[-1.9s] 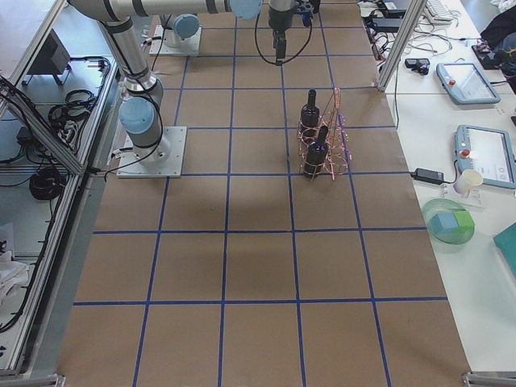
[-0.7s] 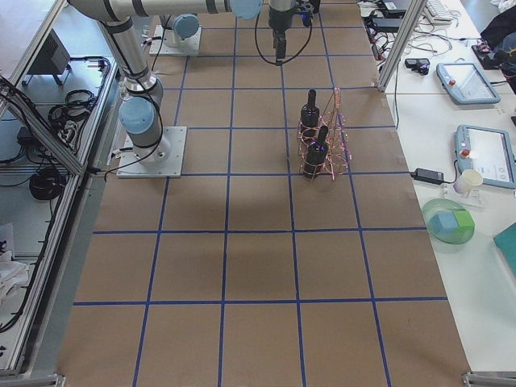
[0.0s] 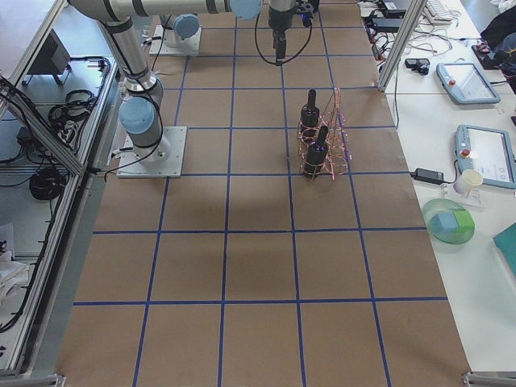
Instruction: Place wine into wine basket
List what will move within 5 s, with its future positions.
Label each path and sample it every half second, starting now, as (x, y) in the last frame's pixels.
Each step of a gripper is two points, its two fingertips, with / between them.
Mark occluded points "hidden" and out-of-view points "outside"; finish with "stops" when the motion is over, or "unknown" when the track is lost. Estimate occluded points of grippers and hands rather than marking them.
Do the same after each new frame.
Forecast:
dark wine bottle: (314, 2) (311, 3) (306, 7) (296, 19) (283, 34) (281, 39) (279, 42) stops
robot's left gripper: outside outside outside outside (285, 7)/(289, 10) (284, 12)/(288, 16) (284, 14)/(288, 18) (285, 16)/(289, 20) stops

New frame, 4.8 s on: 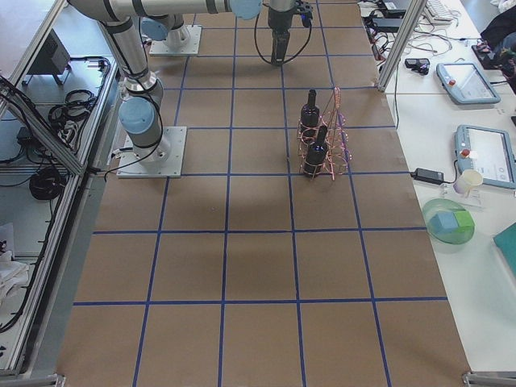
robot's left gripper: (284, 19)/(289, 23) (281, 15)/(291, 23) (283, 0)/(293, 10) outside outside outside stops
robot's right gripper: (276, 50)/(278, 66) (276, 50)/(278, 66) (276, 49)/(278, 65) (283, 48)/(286, 64) (284, 37)/(289, 51) (275, 15)/(279, 28) (279, 3)/(281, 16) (284, 1)/(286, 15) (280, 4)/(282, 17) (276, 12)/(278, 25) (276, 15)/(278, 27)

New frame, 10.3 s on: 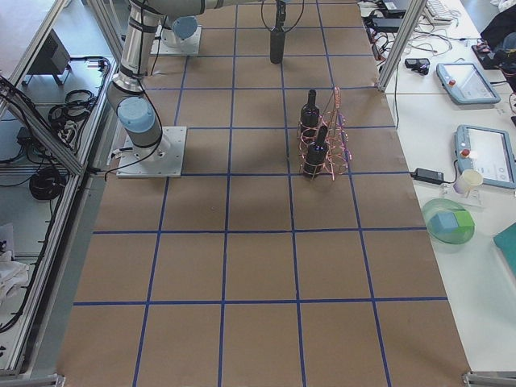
dark wine bottle: (277, 42) (277, 43) (277, 43) (278, 47) (284, 57) (286, 66) (283, 75) (280, 83) (281, 91) (289, 97) (301, 102)
robot's right gripper: (281, 19)/(281, 27) (281, 20)/(281, 25) (282, 22)/(283, 27) (282, 24)/(283, 29) (290, 33)/(293, 38) (293, 43)/(295, 48) (289, 48)/(292, 54) (288, 55)/(291, 61) (288, 64)/(292, 70) (295, 71)/(300, 77) (308, 76)/(313, 81)

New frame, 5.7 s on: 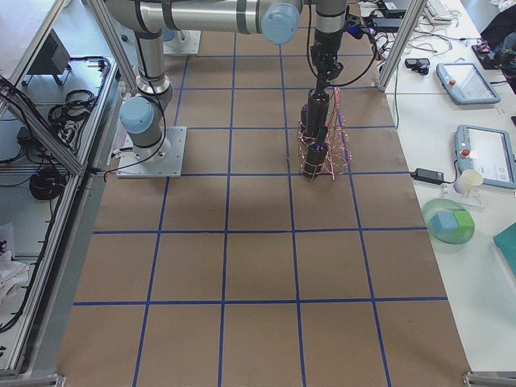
dark wine bottle: (317, 110) (317, 114) (318, 118) (318, 121) (317, 125) (317, 129) (316, 133) (314, 135) stops
robot's right gripper: (321, 81)/(326, 86) (323, 85)/(328, 91) (323, 89)/(328, 94) (323, 92)/(328, 98) (324, 96)/(329, 102) (323, 103)/(328, 109) (322, 106)/(327, 111) (318, 103)/(324, 109) (315, 100)/(322, 109) (307, 80)/(317, 95) (293, 58)/(296, 77)

